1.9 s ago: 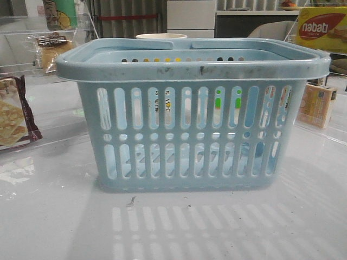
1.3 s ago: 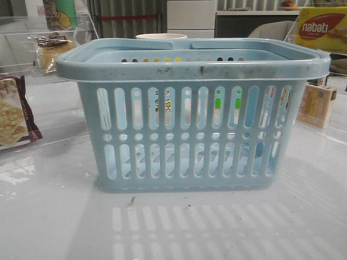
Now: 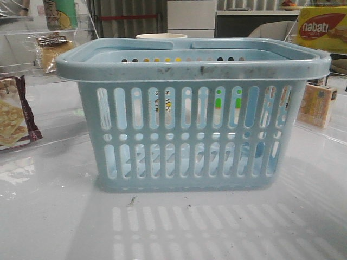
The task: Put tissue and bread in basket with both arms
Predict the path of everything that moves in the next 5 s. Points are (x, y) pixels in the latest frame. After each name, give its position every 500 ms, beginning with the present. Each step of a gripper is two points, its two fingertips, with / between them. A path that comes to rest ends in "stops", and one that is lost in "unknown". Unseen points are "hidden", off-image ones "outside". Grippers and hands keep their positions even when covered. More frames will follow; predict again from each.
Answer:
small black tissue pack: hidden hidden hidden hidden hidden hidden (346, 28) (250, 16) (206, 77) (230, 143) (230, 143)
right gripper: outside outside outside outside outside outside outside (244, 17)/(259, 14) (197, 67)/(213, 64) outside outside

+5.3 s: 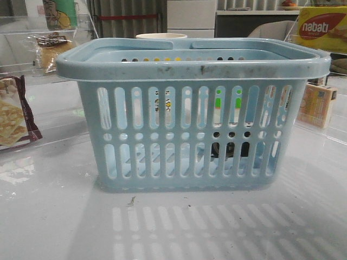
bread in clear wrapper: (54, 53) (54, 53) (54, 53) (54, 53) (54, 52) (57, 51) (51, 30) (53, 20) (96, 79) (139, 138) (166, 142)
left gripper: outside outside outside (48, 39)/(6, 34) (60, 50)/(26, 52) (55, 55)/(38, 57) outside outside outside outside outside

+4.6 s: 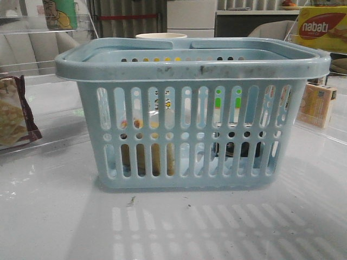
small black tissue pack: (237, 143) (231, 139) stops
bread in clear wrapper: (146, 149) (170, 141) stops

